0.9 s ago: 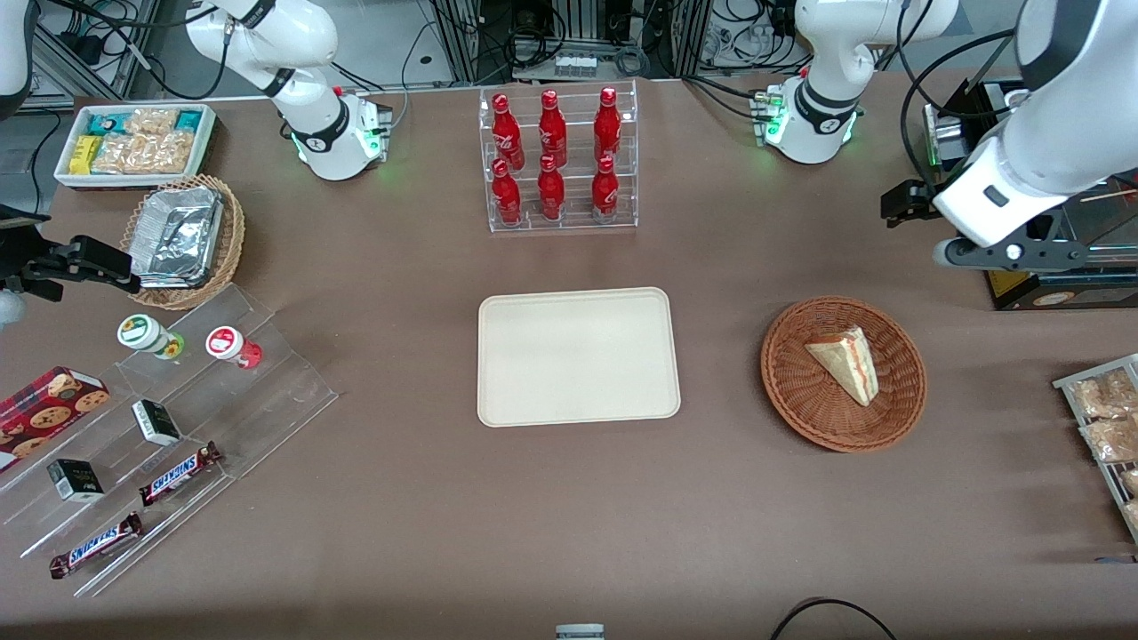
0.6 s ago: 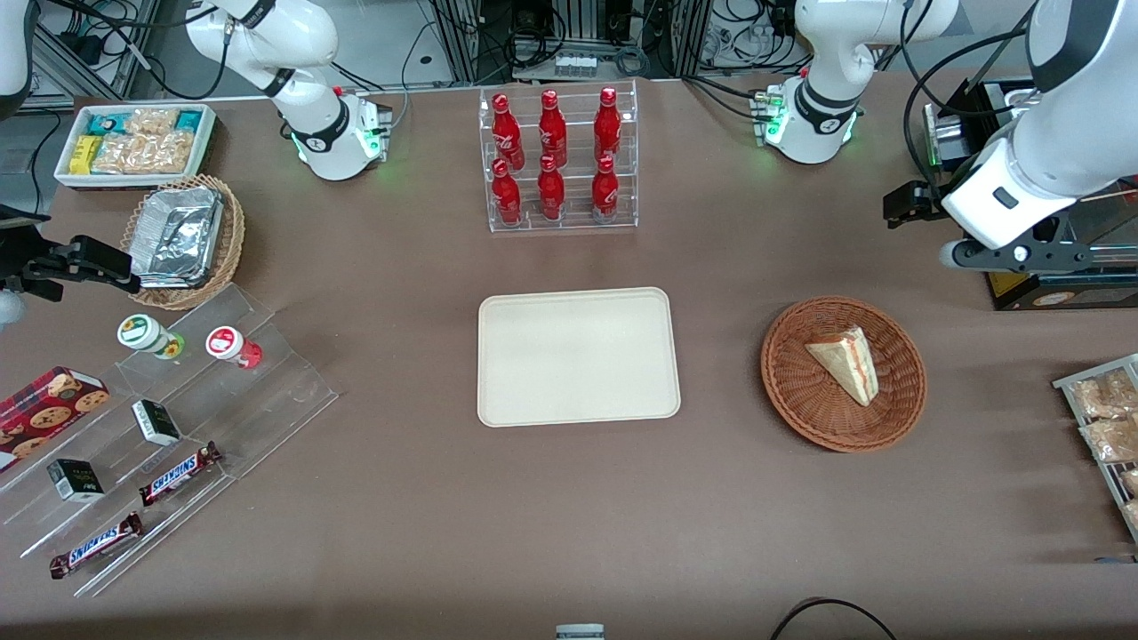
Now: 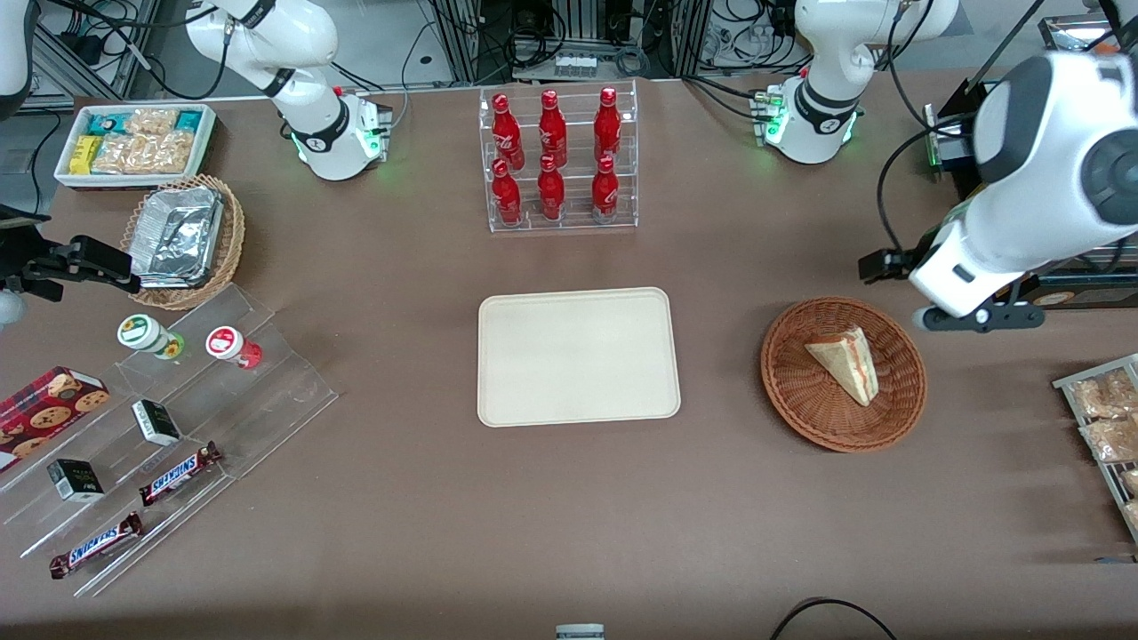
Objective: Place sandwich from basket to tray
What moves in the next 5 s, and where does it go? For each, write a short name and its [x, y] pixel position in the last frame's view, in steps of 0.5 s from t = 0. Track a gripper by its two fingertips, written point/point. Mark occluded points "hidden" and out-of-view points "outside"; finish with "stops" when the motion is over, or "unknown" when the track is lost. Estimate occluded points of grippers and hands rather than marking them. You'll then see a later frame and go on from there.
triangular sandwich: [846, 363] [846, 363] [846, 363] [846, 363] [846, 363] [846, 363] [846, 363] [853, 353] [764, 355] [655, 355] [602, 352]
gripper: [869, 276]/[934, 274] [858, 315]/[915, 303] [864, 335]/[909, 307] [852, 344]/[892, 316] [843, 352]/[879, 324] [835, 362]/[869, 335] [831, 360]/[857, 338] [846, 340]/[858, 331] [764, 333]/[772, 331] [656, 329]/[664, 328] [586, 325]/[595, 325]

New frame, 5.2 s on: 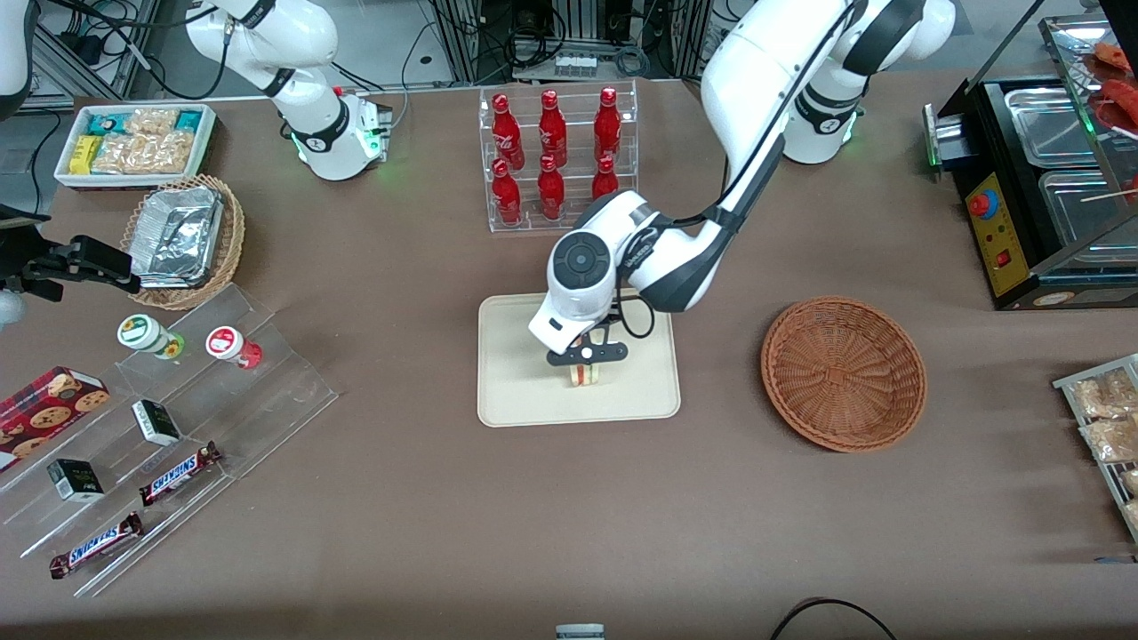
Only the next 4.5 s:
gripper: [579, 328]/[587, 327] [579, 336]/[587, 335] [579, 342]/[587, 341] [565, 348]/[595, 343] [556, 340]/[607, 334] [617, 338]/[674, 335] [679, 343]/[740, 339] [758, 331]/[820, 332] [818, 290]/[884, 294] [848, 251]/[916, 253]

